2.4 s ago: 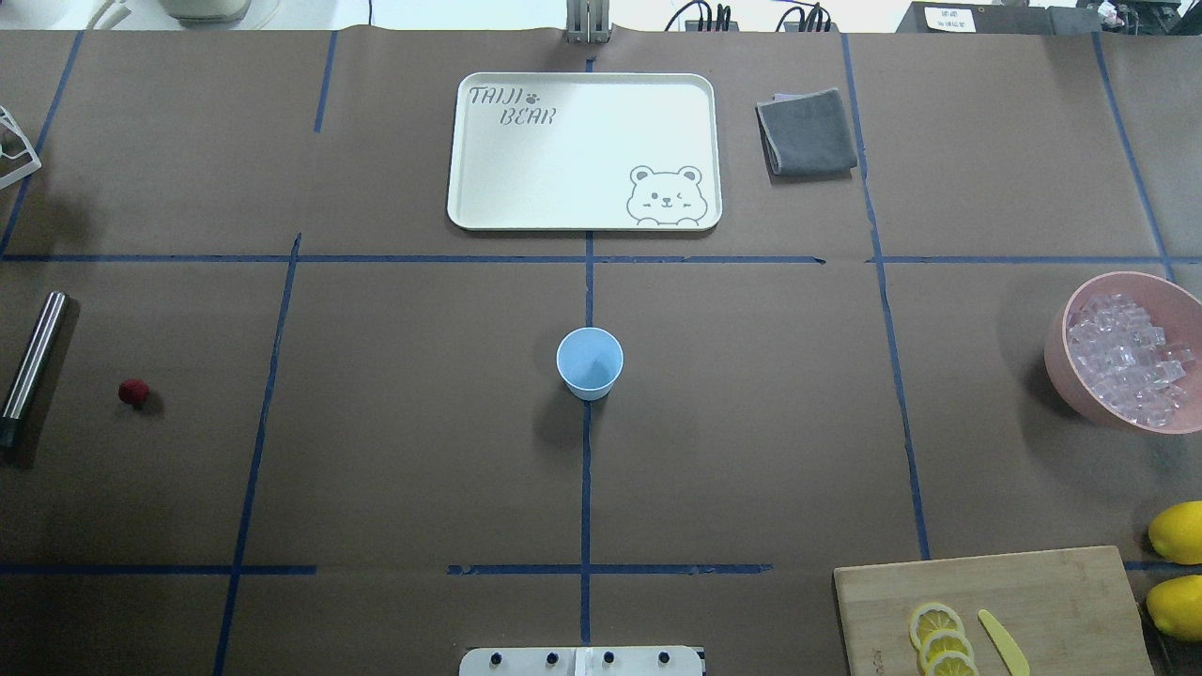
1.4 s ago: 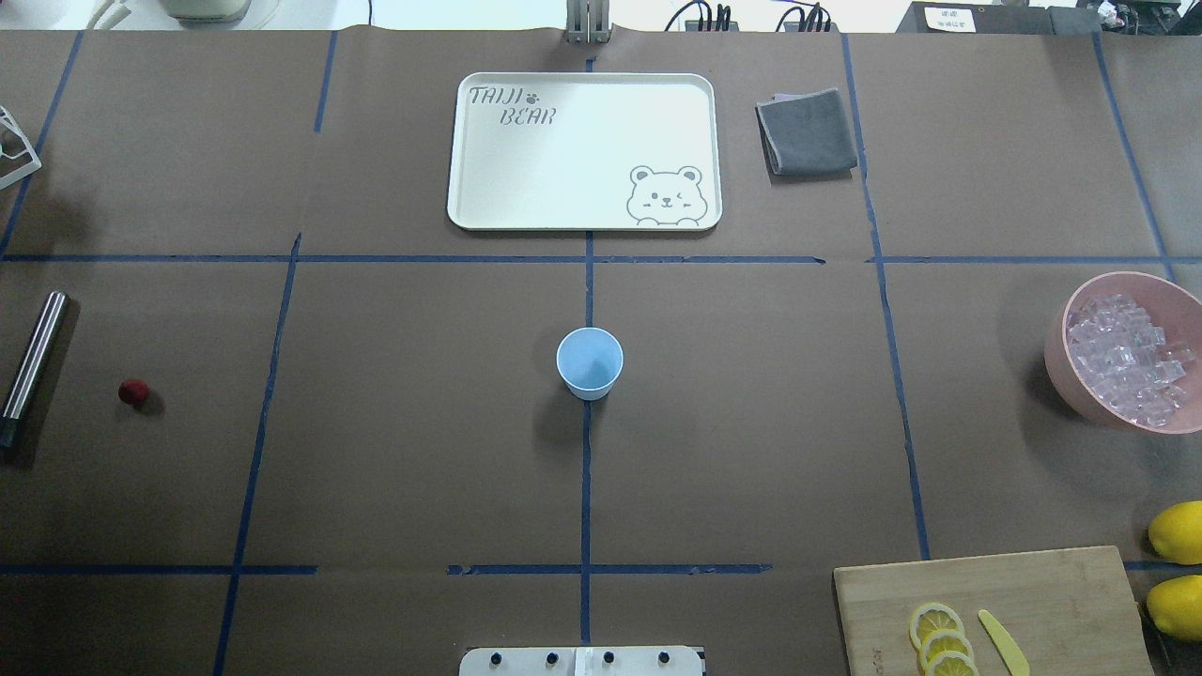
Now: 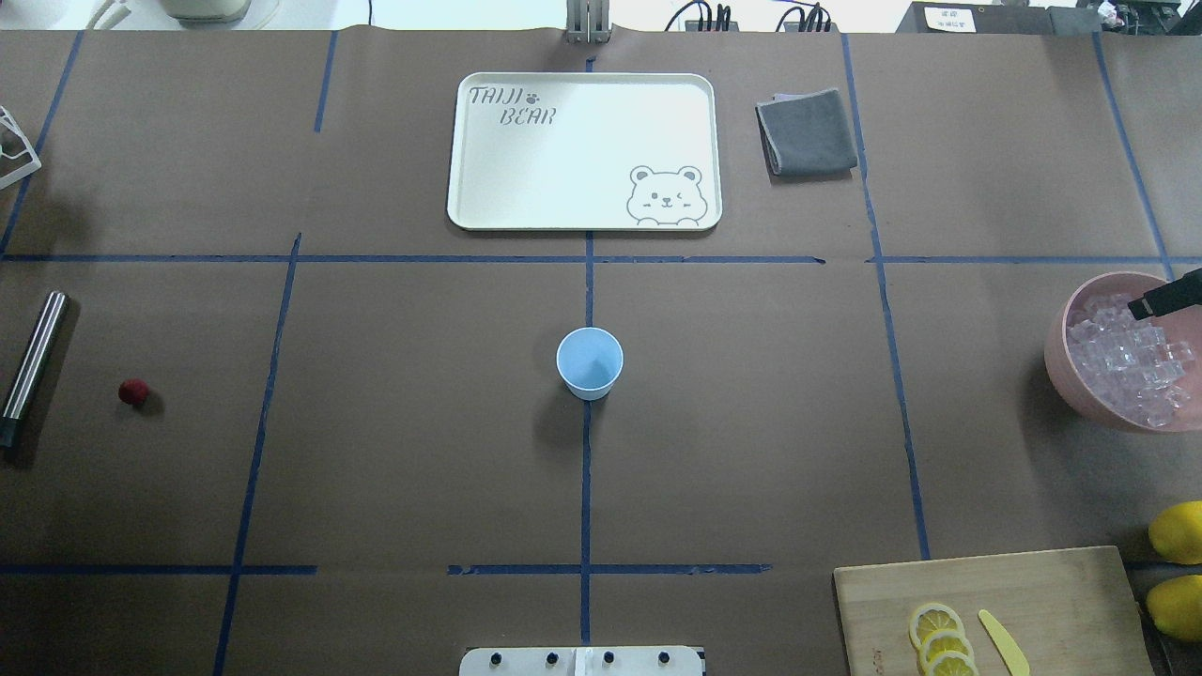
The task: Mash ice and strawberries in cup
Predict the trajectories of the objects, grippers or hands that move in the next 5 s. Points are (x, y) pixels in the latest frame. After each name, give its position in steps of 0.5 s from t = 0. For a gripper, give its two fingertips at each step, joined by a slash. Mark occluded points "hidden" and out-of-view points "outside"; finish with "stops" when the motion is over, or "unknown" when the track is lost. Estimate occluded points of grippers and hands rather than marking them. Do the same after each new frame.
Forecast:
clear ice cube: (1106, 368) (1106, 368) (1106, 368) (1106, 368) (1106, 368) (1106, 368) (1117, 353) (1077, 304) (884, 288) (764, 302) hidden
robot's right gripper: (1136, 310)/(1198, 288) (1110, 339)/(1164, 317) (1102, 361)/(1150, 340) (1097, 370)/(1141, 350) (1100, 373)/(1139, 355) (1106, 372)/(1129, 361) (1115, 357)/(1129, 351) (1068, 291)/(1083, 286) (880, 293)/(895, 290) (671, 343)/(689, 341) (584, 373)/(602, 372)

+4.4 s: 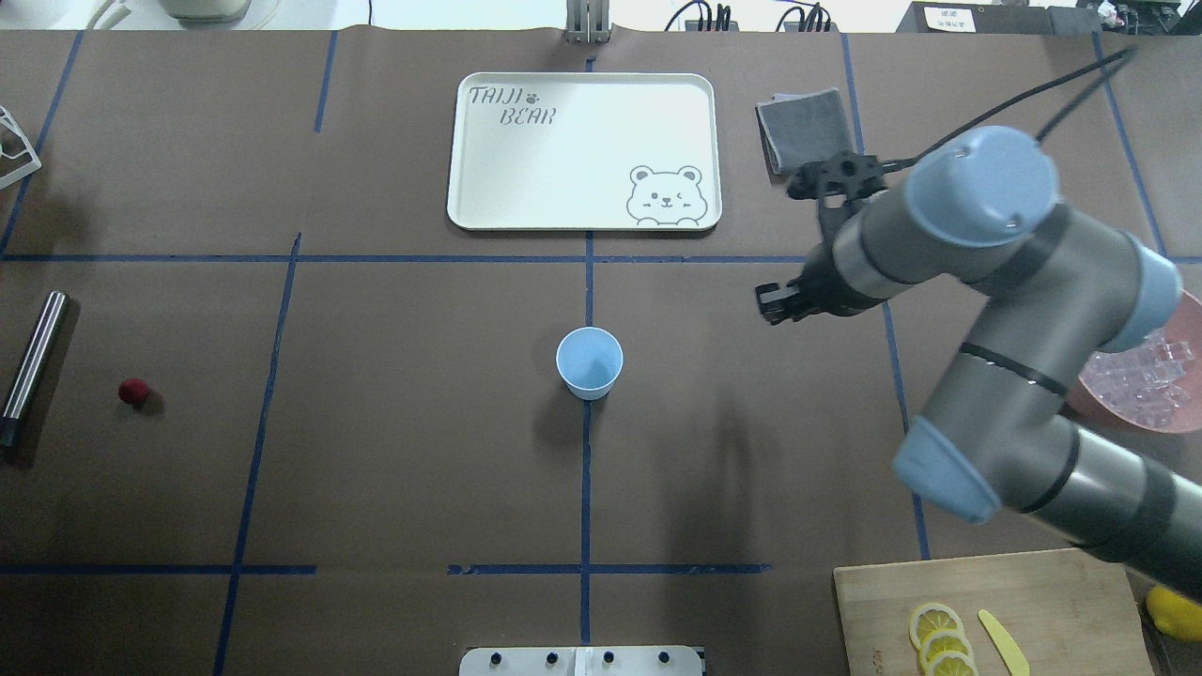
clear ice cube: (764, 302) hidden hidden hidden hidden hidden (579, 374) stops
robot's right gripper: (692, 336)/(710, 333) (587, 372)/(606, 371) (583, 368)/(601, 366) (563, 367)/(619, 363) (613, 346)/(692, 340) (810, 331)/(888, 311) (989, 332)/(1062, 303) (1090, 360)/(1155, 331) (1131, 385)/(1190, 360) (1142, 389)/(1197, 367) (1143, 386)/(1188, 369)

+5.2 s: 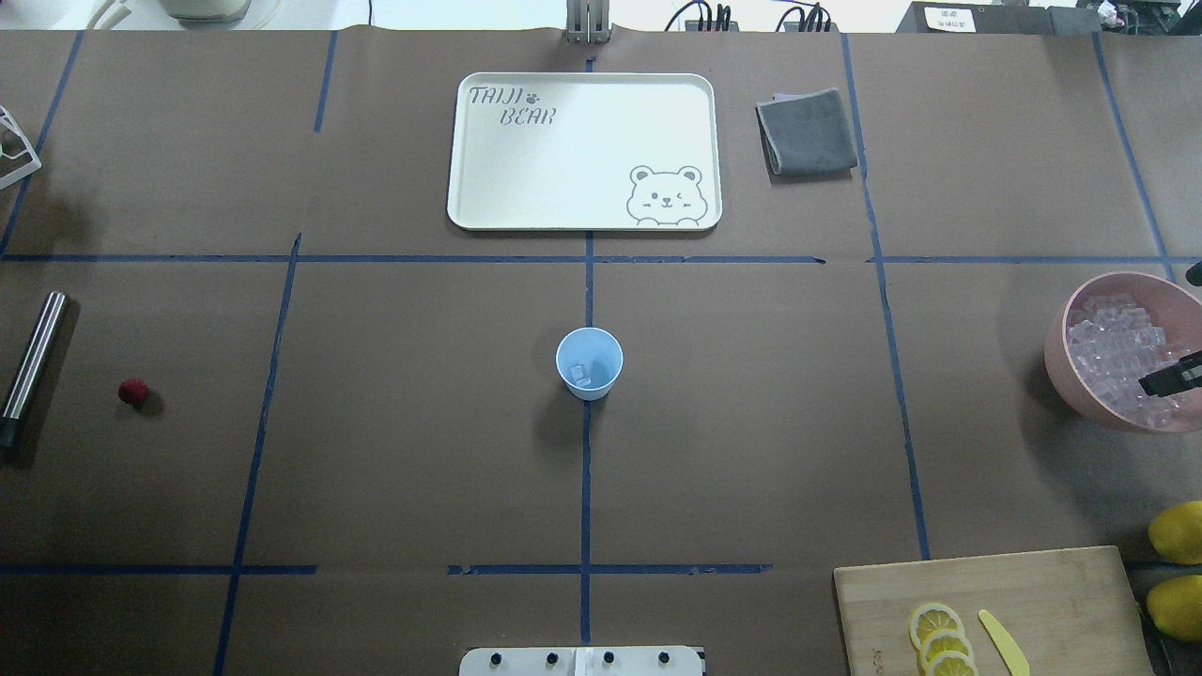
clear ice cube: (1149, 387) (1170, 358) (1176, 318) (881, 301) hidden hidden hidden (594, 366) stops
robot's right gripper: (1145, 386)/(1187, 369) (1169, 368)/(1187, 362) (1144, 301)/(1164, 294) (891, 302)/(911, 297) (659, 343)/(679, 342) (582, 349)/(603, 349) (564, 347)/(609, 347) (570, 317)/(650, 318) (749, 274)/(827, 262) (986, 274)/(1057, 251) (1108, 328)/(1173, 304)

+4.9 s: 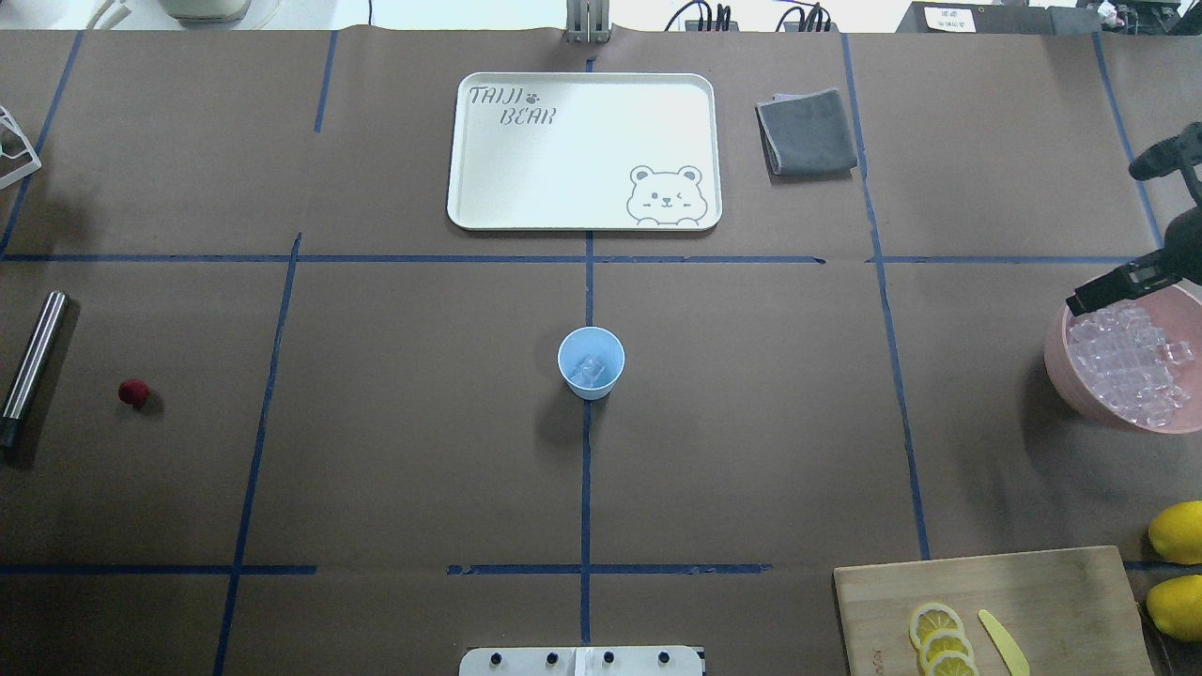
clear ice cube: (1136, 346) (1136, 346) (1136, 346) (1136, 346) (1139, 344) (1144, 324) (1042, 291) (844, 289) (641, 331) hidden hidden
robot's right gripper: (1093, 318)/(1158, 293) (1124, 343)/(1187, 320) (1131, 345)/(1192, 325) (1121, 347)/(1176, 328) (1136, 348)/(1165, 337) (1148, 331)/(1164, 325) (1063, 278)/(1079, 274) (836, 300)/(852, 298) (664, 344)/(682, 344) (597, 365)/(617, 366) (566, 362)/(633, 364)

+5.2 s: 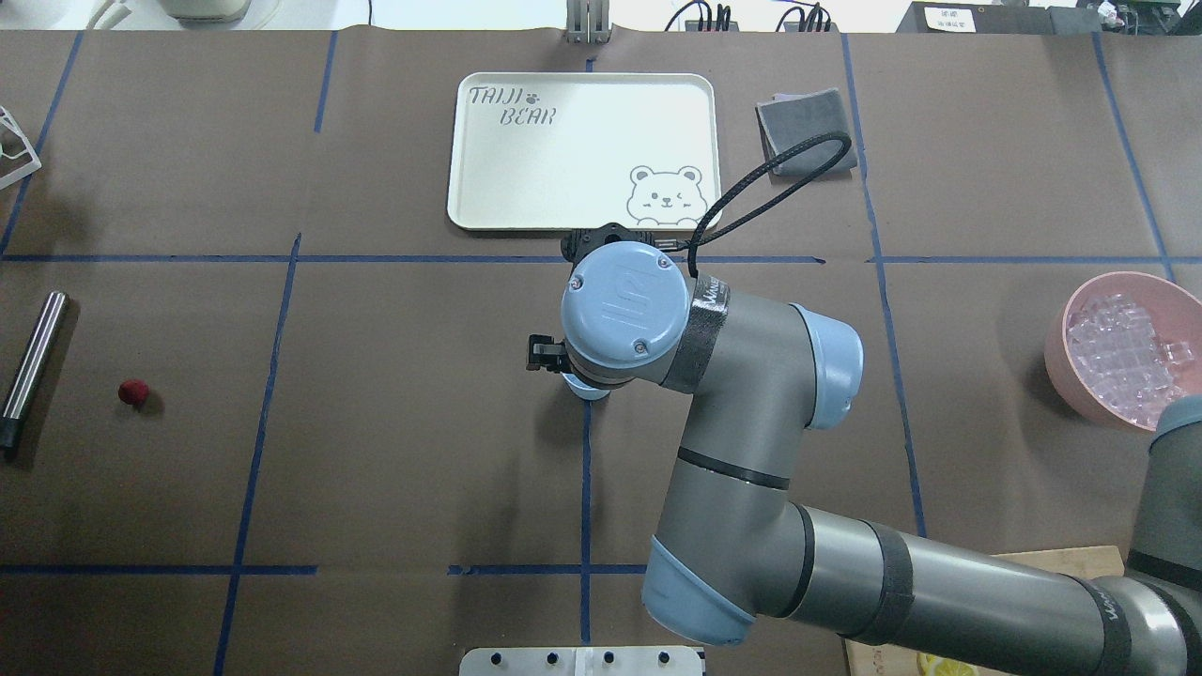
robot's left gripper: outside outside outside outside outside outside outside outside/(2, 293) (43, 354)/(117, 356) (67, 369)/(141, 373) (96, 361)/(163, 366)
robot's right gripper: (562, 361)/(637, 364) (596, 314)/(674, 317) (754, 233)/(829, 222) (1000, 218)/(1071, 192) outside outside outside stops

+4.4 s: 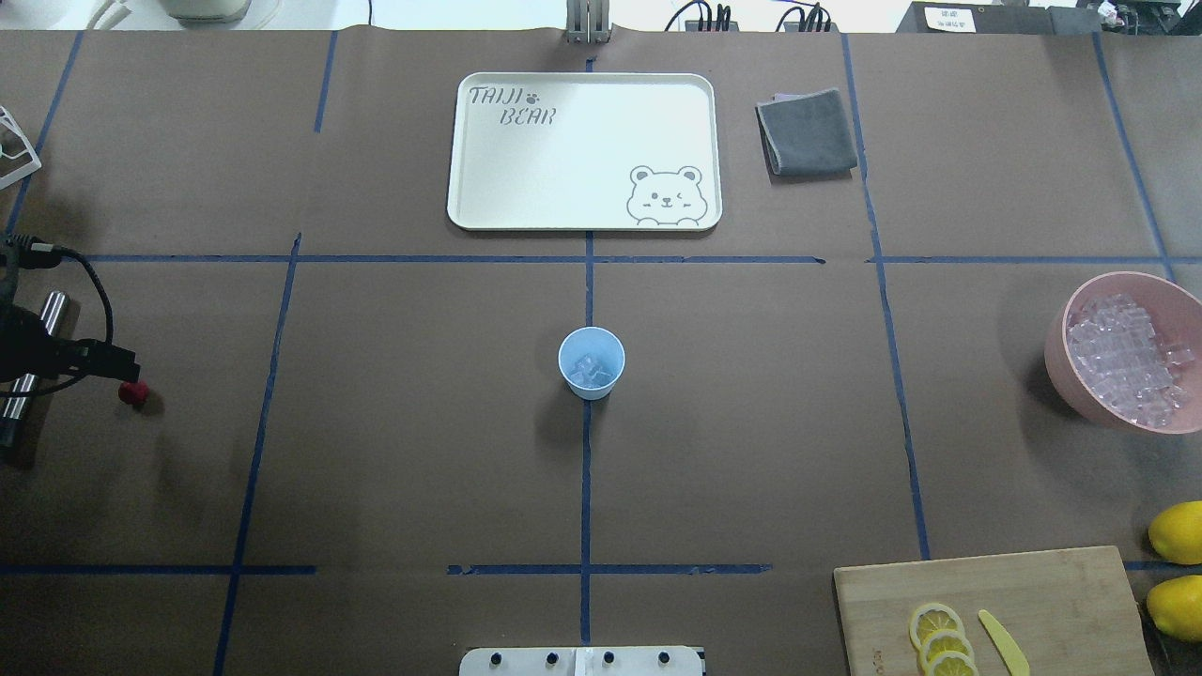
red strawberry: (133, 392) (133, 392) (133, 392) (133, 392) (133, 392) (206, 343) (300, 301) (443, 304) (571, 322) (601, 341) (603, 362)
robot's left gripper: (65, 370)/(138, 373) (95, 361)/(162, 366) (104, 374)/(170, 380) (128, 385)/(162, 388) (144, 381)/(166, 383) (208, 337)/(230, 340) (294, 288)/(321, 290) (435, 298)/(464, 297) (572, 324)/(600, 322) (590, 332)/(619, 329) (560, 332)/(635, 326)

